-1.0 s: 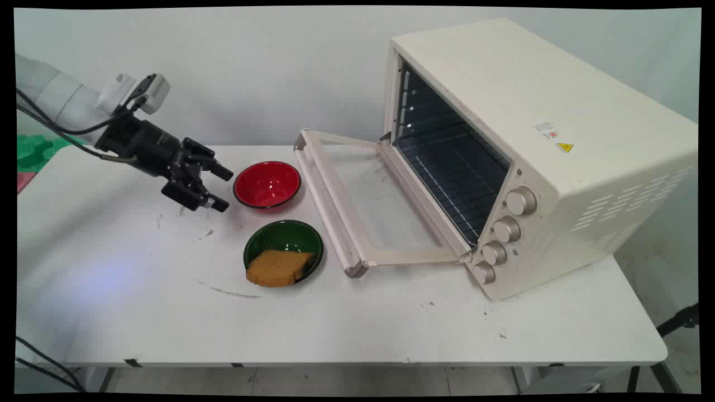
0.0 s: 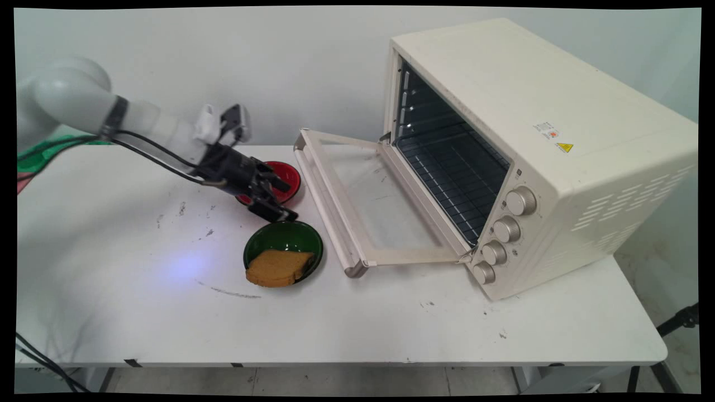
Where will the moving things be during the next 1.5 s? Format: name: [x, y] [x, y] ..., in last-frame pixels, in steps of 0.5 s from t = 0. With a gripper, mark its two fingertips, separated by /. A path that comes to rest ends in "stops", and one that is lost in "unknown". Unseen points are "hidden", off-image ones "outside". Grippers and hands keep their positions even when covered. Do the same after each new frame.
glass toaster oven door: [380, 201] [381, 199] [391, 185] [404, 169]
robot gripper: [287, 186]/[295, 217] [318, 197]/[322, 210] [345, 175]/[347, 179] [363, 148]/[365, 153]

